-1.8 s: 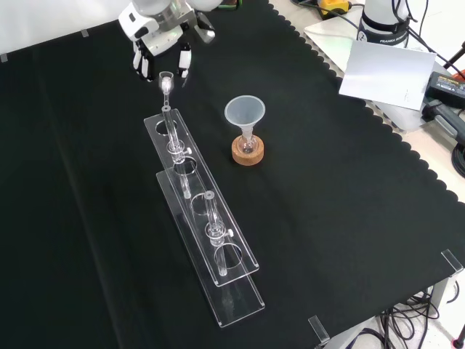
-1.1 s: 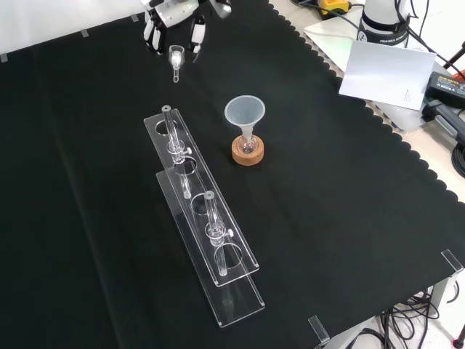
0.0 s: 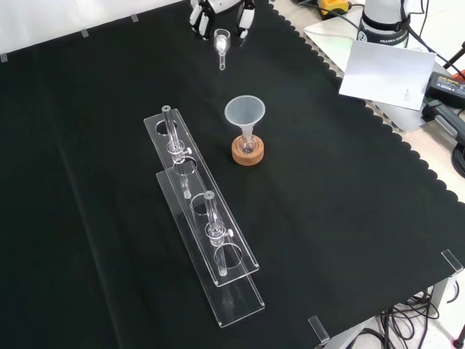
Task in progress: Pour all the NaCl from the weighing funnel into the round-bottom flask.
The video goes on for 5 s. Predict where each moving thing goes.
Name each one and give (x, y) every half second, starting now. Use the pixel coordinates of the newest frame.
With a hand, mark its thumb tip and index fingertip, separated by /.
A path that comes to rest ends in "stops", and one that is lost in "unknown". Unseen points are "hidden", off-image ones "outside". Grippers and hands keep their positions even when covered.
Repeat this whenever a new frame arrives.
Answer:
glass weighing funnel: (222, 46) (236, 48) (240, 55) (238, 65) (237, 67) (237, 70) (238, 73) stops
white and black robot hand: (241, 39)/(206, 39) (256, 41)/(220, 42) (259, 50)/(225, 52) (256, 60)/(222, 61) (256, 62)/(221, 64) (256, 64)/(221, 67) (257, 67)/(222, 70) (258, 69)/(223, 73) stops

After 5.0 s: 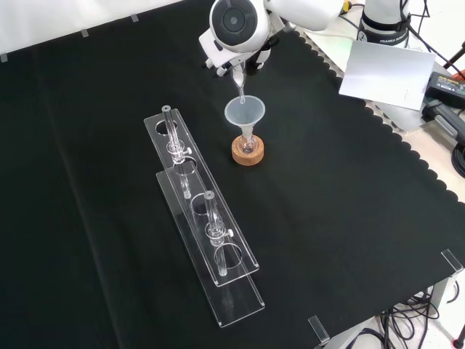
white and black robot hand: (258, 71)/(222, 76) (258, 71)/(223, 76) (259, 71)/(224, 76) (259, 71)/(224, 76) (259, 72)/(225, 77) (260, 73)/(225, 78) (261, 73)/(226, 79) (262, 75)/(227, 80) (262, 76)/(228, 82) stops

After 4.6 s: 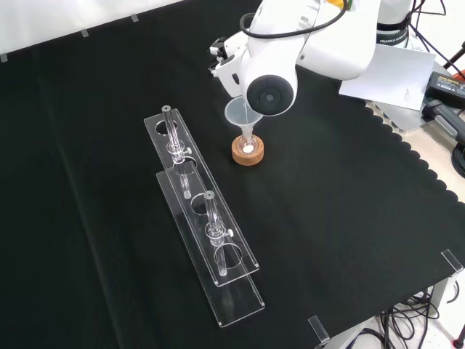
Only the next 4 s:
glass weighing funnel: hidden hidden hidden hidden hidden (244, 76) (242, 69) (233, 59) (233, 62)
white and black robot hand: (263, 78)/(229, 84) (263, 79)/(229, 85) (264, 80)/(230, 86) (264, 78)/(230, 83) (264, 73)/(230, 78) (264, 68)/(229, 73) (263, 62)/(227, 65) (254, 55)/(216, 55) (253, 57)/(217, 57)

